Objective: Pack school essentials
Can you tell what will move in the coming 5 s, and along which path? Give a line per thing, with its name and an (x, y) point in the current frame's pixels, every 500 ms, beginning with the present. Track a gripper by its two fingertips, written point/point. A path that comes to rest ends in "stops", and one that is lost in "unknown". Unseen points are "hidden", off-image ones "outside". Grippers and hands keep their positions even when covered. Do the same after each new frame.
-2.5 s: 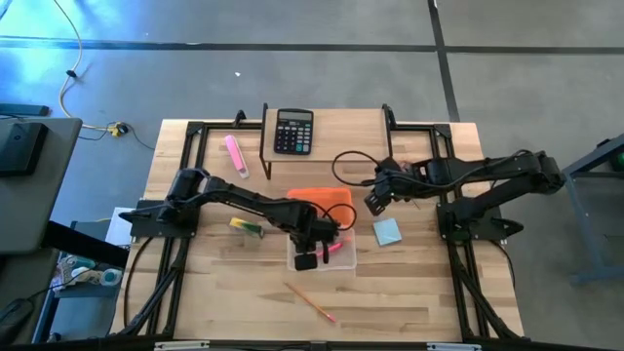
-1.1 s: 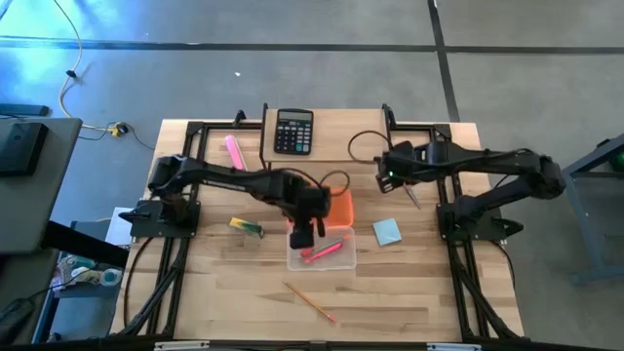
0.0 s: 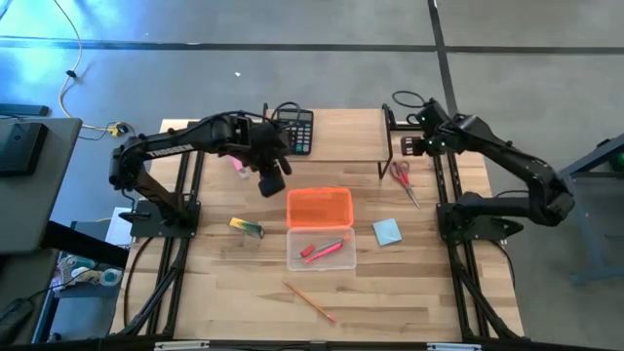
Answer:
red-handled scissors: (405, 181) (405, 181) (405, 181) (405, 181) (405, 181) (407, 180) (409, 179) (411, 178) (414, 173) (410, 165) (398, 157)
robot's left gripper: (275, 166)/(279, 175) (266, 184)/(270, 192) stops
robot's right gripper: (413, 151)/(422, 151) (408, 159)/(416, 160) (405, 162)/(413, 163) (406, 165)/(413, 167) (405, 167)/(412, 169) (406, 167)/(412, 169) (414, 166)/(416, 166) (416, 167)/(416, 167) (420, 164)/(420, 164) (424, 141)/(424, 141) (415, 123)/(415, 123)

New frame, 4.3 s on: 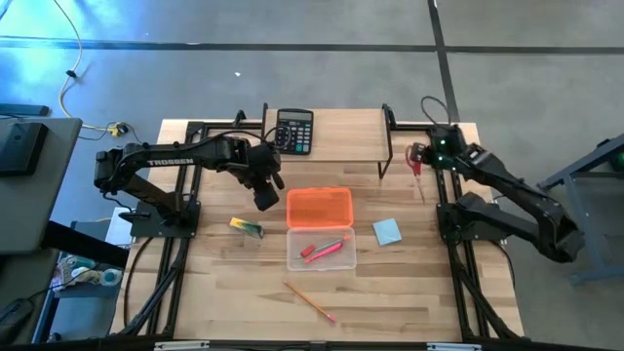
red-handled scissors: (415, 168) (403, 160) (391, 152) (350, 191) (323, 227) (315, 240) stops
robot's left gripper: (266, 185)/(271, 193) (267, 185)/(271, 193) (267, 185)/(271, 193) (267, 185)/(271, 193) (267, 185)/(271, 193) (267, 185)/(271, 193) (267, 185)/(271, 193) (267, 185)/(271, 193) (269, 206)/(272, 215) (273, 238)/(273, 248) (253, 252)/(253, 264)
robot's right gripper: (421, 154)/(421, 154) (424, 126)/(424, 126) (391, 135)/(391, 135) (346, 177)/(346, 177) (319, 210)/(319, 210) (310, 223)/(310, 222) (308, 228)/(309, 226) (307, 233)/(311, 227) (324, 222)/(328, 216) (339, 228)/(342, 223) (350, 233)/(355, 227)

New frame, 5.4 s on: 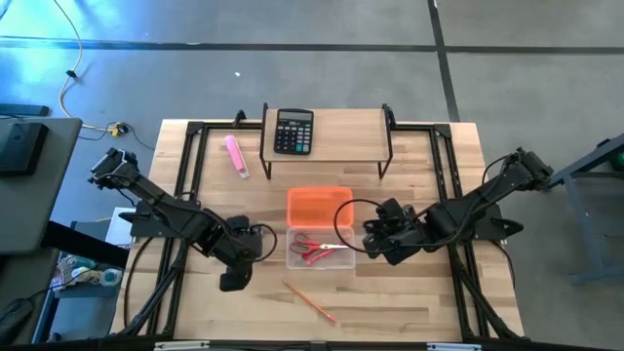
orange pencil: (310, 302) (310, 302) (310, 302) (310, 302) (310, 302) (310, 302) (310, 302) (310, 302) (311, 300) (312, 287) (312, 262)
robot's left gripper: (250, 252)/(249, 270) (288, 269)/(281, 288) (307, 280)/(300, 298) (321, 289)/(314, 306) (319, 295)/(312, 312) (313, 297)/(306, 313) (308, 293)/(305, 301) (306, 296)/(305, 297) (305, 299)/(305, 299) (312, 293)/(312, 294) (316, 256)/(316, 257)

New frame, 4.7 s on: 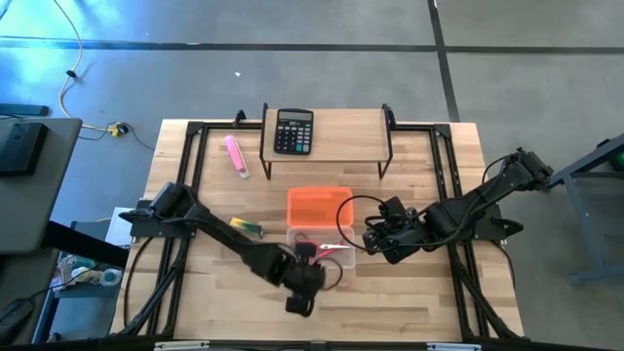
orange pencil: (313, 276) (312, 253) (312, 251) (311, 251) (311, 251) (311, 251) (311, 252) (314, 253) (320, 253) stops
robot's left gripper: (317, 280)/(317, 281) (314, 252)/(314, 252) (313, 249)/(313, 252) (302, 249)/(301, 255) (300, 248)/(298, 259) (299, 248)/(298, 257) (299, 250)/(299, 253) (300, 254)/(300, 256) (307, 254)/(307, 256) (307, 252)/(307, 256) (304, 250)/(303, 259)

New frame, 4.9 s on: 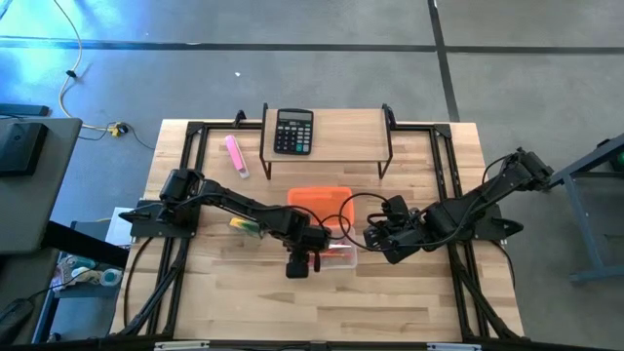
robot's left gripper: (305, 250)/(304, 259) (298, 243)/(298, 250) (296, 242)/(296, 248) (295, 249)/(295, 255) (296, 257)/(296, 264) (306, 254)/(306, 261) (307, 261)/(306, 268) (306, 263)/(306, 269) (306, 263)/(306, 267) (306, 264)/(307, 265) (314, 258)/(314, 259)
robot's right gripper: (371, 227)/(377, 225) (371, 227)/(377, 225) (371, 227)/(378, 224) (371, 227)/(378, 224) (371, 227)/(378, 224) (371, 227)/(378, 224) (371, 227)/(378, 224) (372, 227)/(378, 224) (373, 226)/(379, 224) (375, 225)/(382, 222) (390, 214)/(396, 211)

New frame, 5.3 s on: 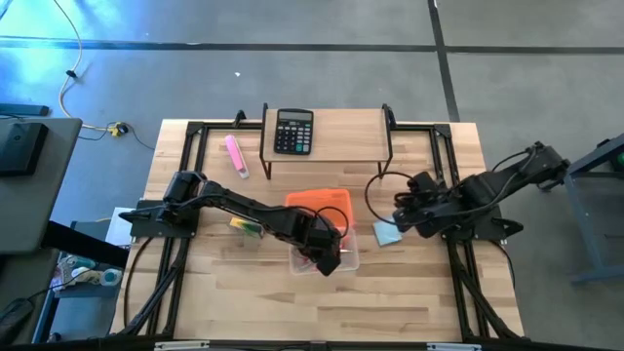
robot's left gripper: (320, 254)/(321, 255) (312, 259)/(313, 260) (311, 257)/(312, 258) (310, 255)/(313, 259) (307, 251)/(310, 256) (282, 252)/(283, 254) (264, 246)/(265, 246) (258, 232)/(258, 232) (250, 228)/(250, 229) (237, 220)/(237, 220) (236, 223)/(236, 223)
robot's right gripper: (396, 204)/(401, 200) (398, 201)/(404, 196) (398, 201)/(403, 196) (398, 201)/(403, 196) (398, 201)/(403, 196) (398, 203)/(403, 198) (396, 211)/(410, 203) (392, 213)/(411, 209) (387, 218)/(407, 214) stops

